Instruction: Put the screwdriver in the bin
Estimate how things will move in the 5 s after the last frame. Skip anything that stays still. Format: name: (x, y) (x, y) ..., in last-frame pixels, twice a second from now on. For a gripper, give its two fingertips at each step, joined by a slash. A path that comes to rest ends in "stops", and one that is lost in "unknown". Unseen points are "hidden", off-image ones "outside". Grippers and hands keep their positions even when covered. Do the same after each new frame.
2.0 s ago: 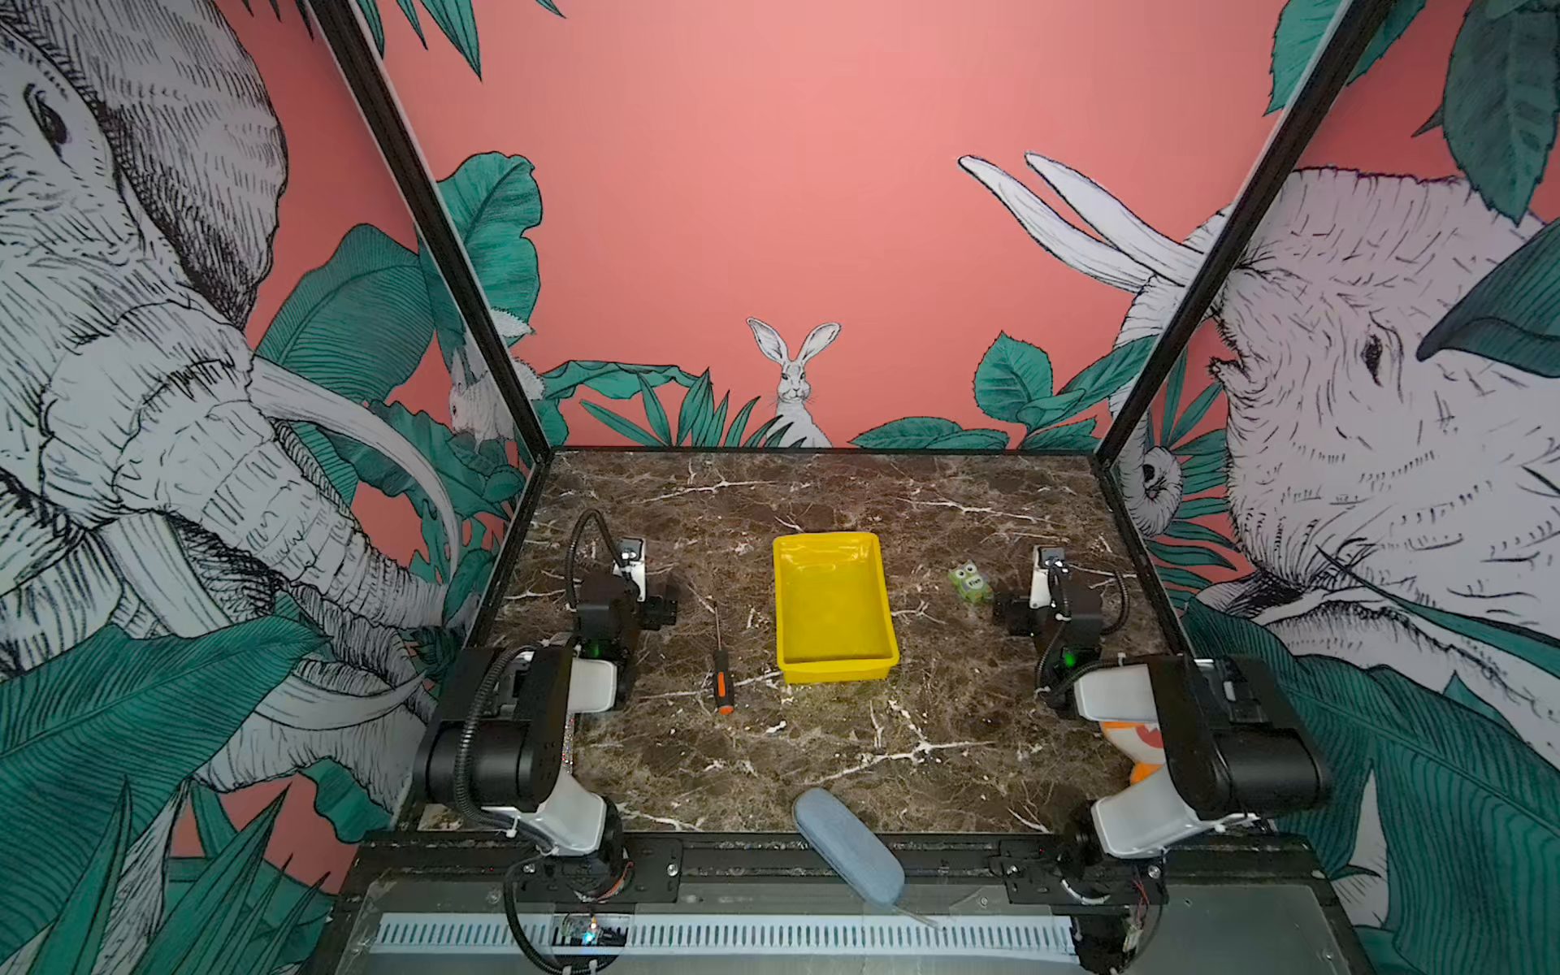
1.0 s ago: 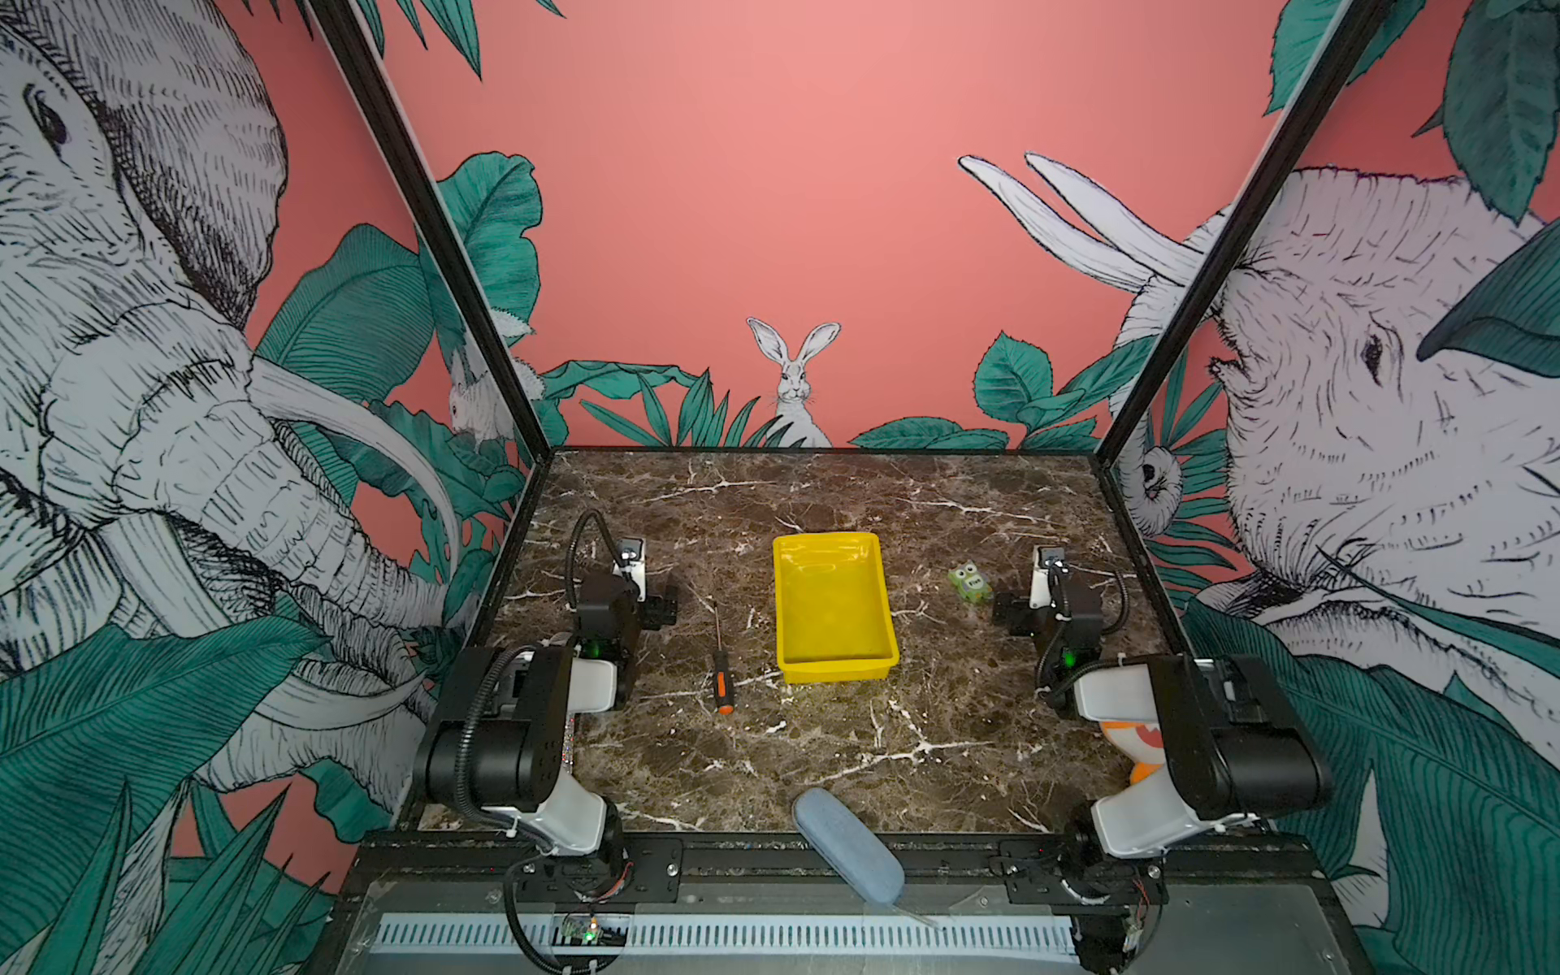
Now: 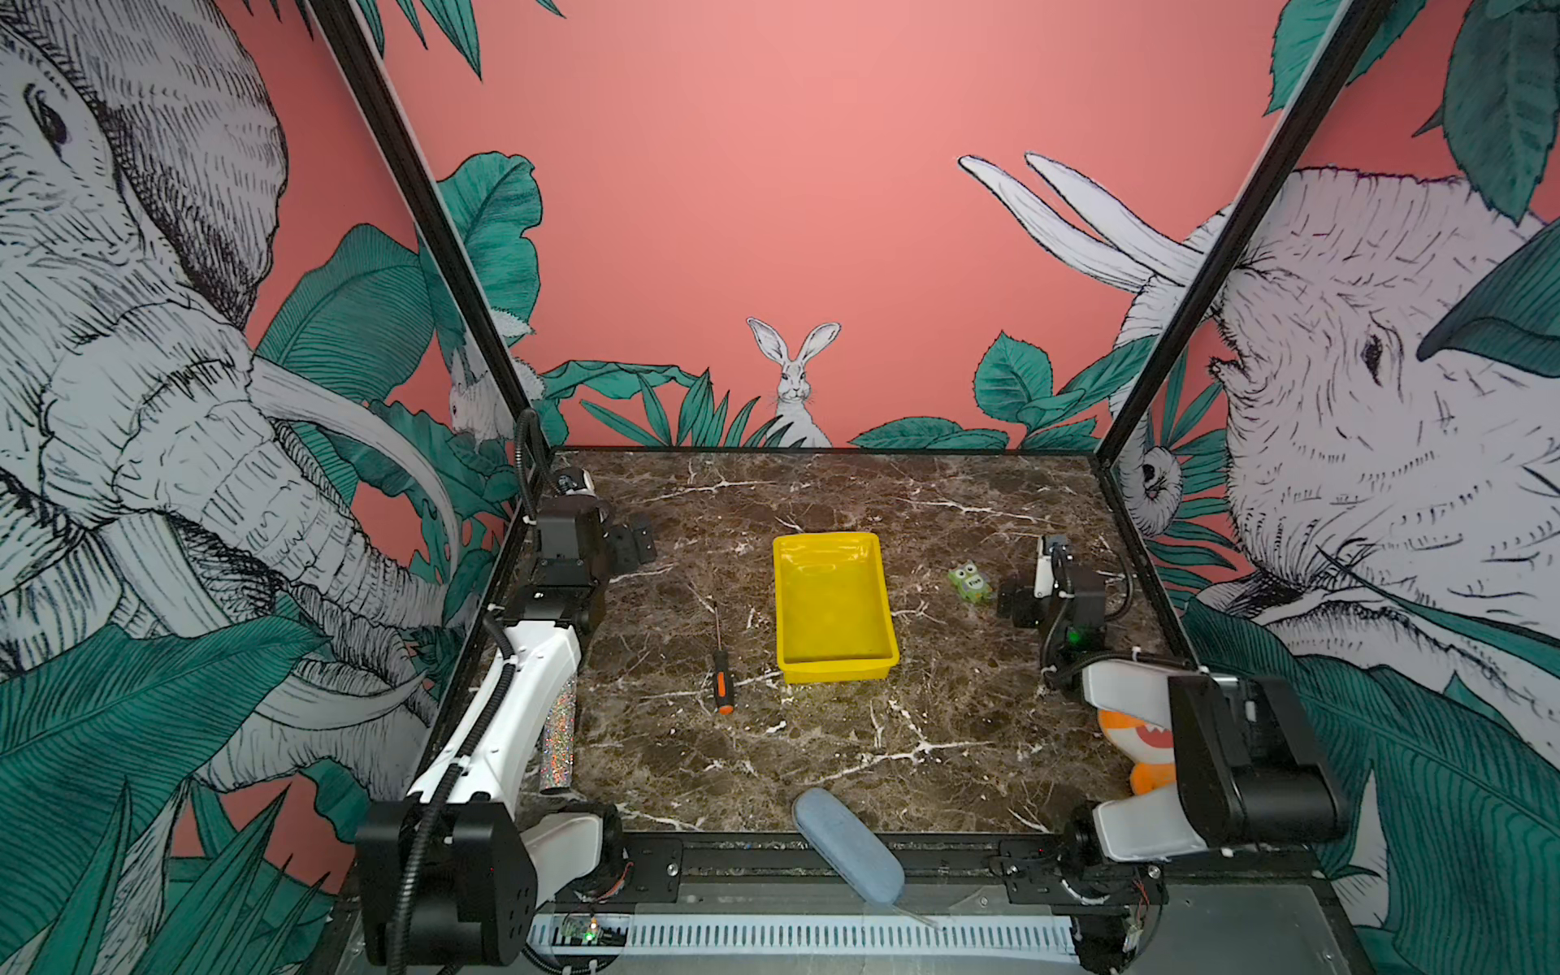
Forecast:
left gripper: (653, 558)/(656, 529) (690, 614)/(690, 575) (729, 653)/(721, 617) (743, 672)/(695, 667) (744, 680)/(690, 682) (741, 682)/(694, 685) (736, 682)/(699, 685) (731, 686)/(703, 688) (726, 690)/(707, 690) (726, 690)/(707, 690) (722, 678)/(702, 678)
right gripper: (999, 614)/(997, 592) (1019, 578)/(1014, 544) (990, 646)/(980, 617) (988, 672)/(976, 645) (992, 682)/(979, 655) stops

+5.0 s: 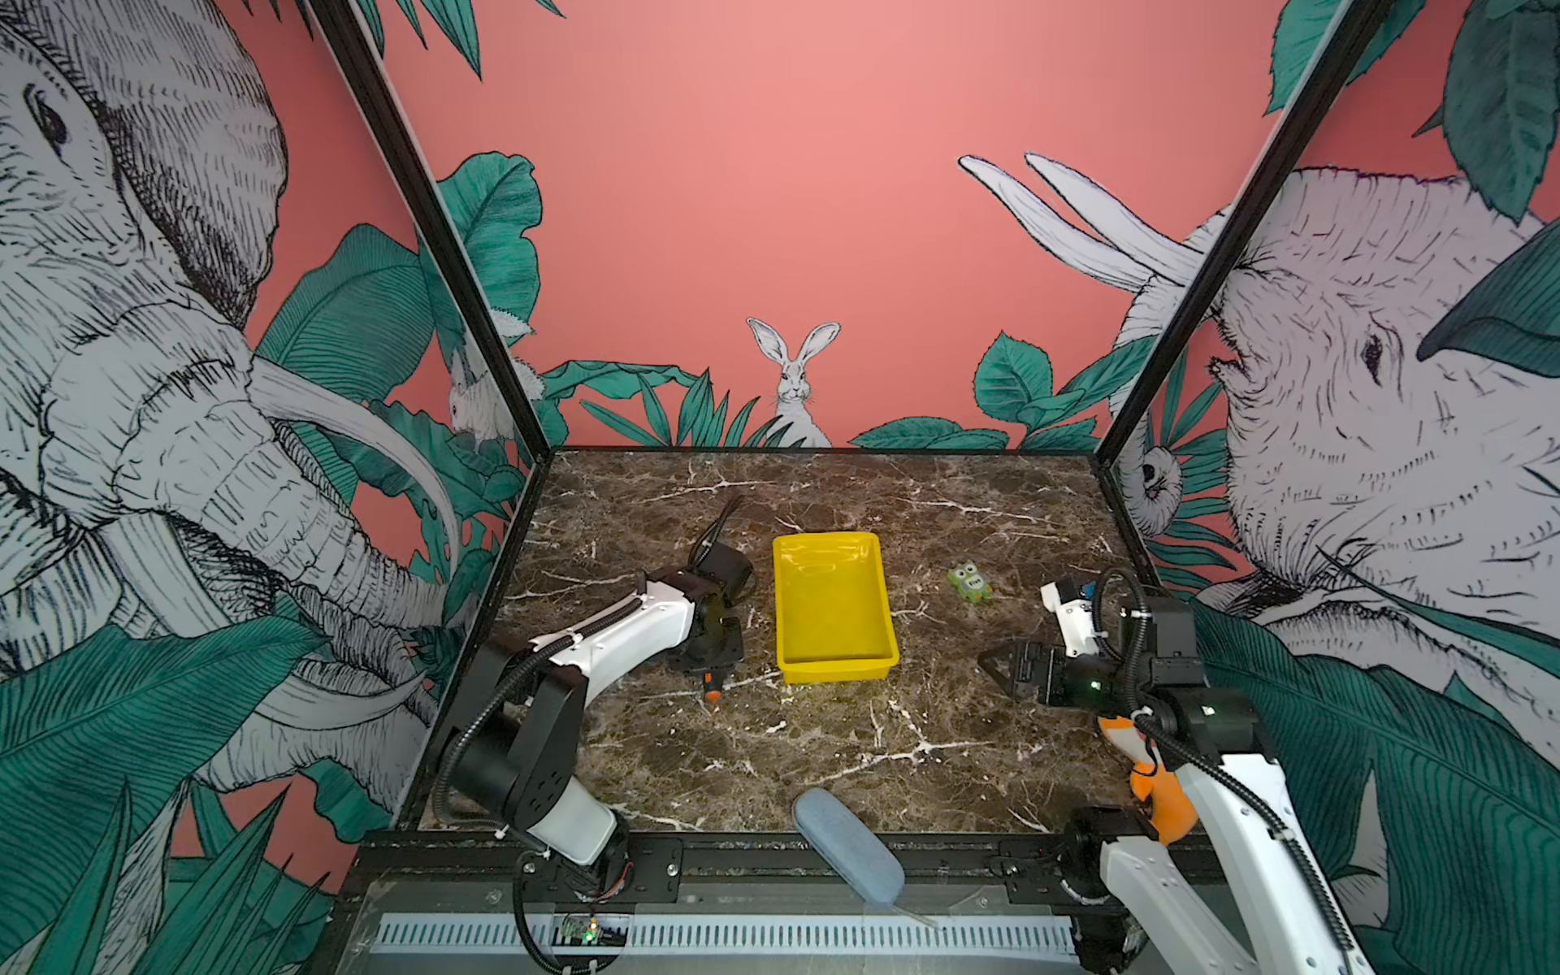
black and orange screwdriver: (714, 663) (726, 604) (807, 597) (821, 614) (825, 621) stops
left gripper: (721, 678)/(702, 678) (734, 622)/(714, 619) (809, 617)/(792, 609) (821, 636)/(804, 626) (825, 643)/(808, 633) (829, 646)/(809, 636) (840, 648)/(803, 630) (854, 637)/(807, 619) (842, 608)/(809, 585) (794, 571)/(788, 539) (777, 564)/(779, 528)

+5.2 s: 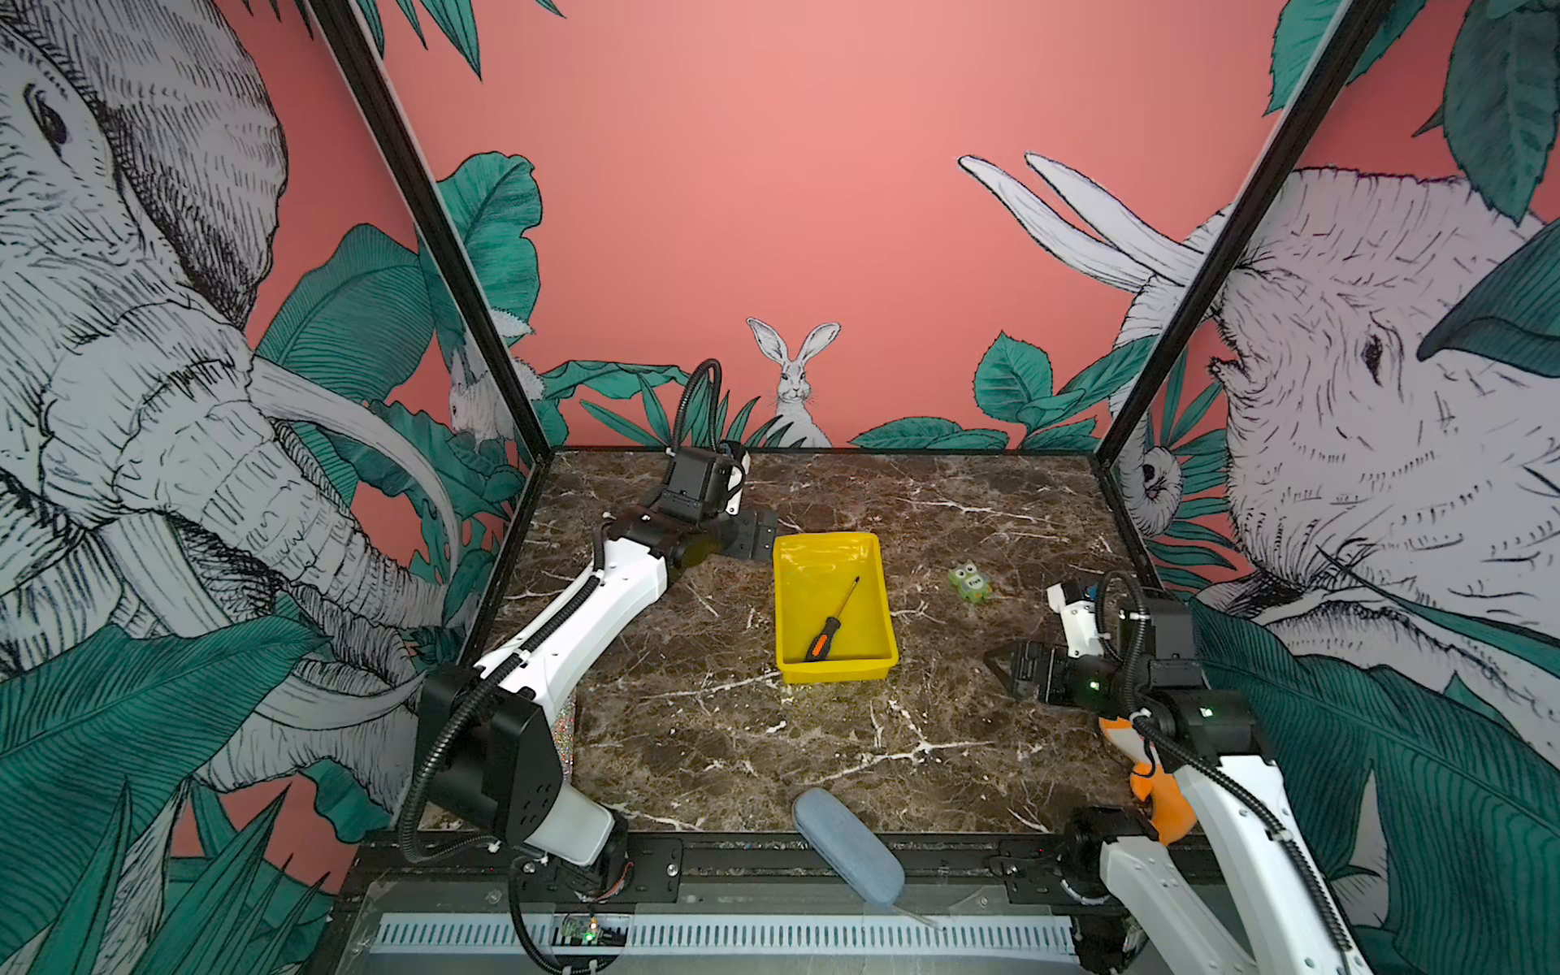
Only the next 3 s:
left gripper: (770, 561)/(775, 524) (753, 560)/(758, 522) (707, 578)/(712, 542) (676, 605)/(680, 572) (661, 629)/(663, 602) (668, 625)/(670, 599) (673, 622)/(675, 597)
right gripper: (997, 685)/(985, 658) (1011, 656)/(1000, 625) (1013, 617)/(1006, 585) (1005, 615)/(1002, 587) (997, 634)/(997, 609) stops

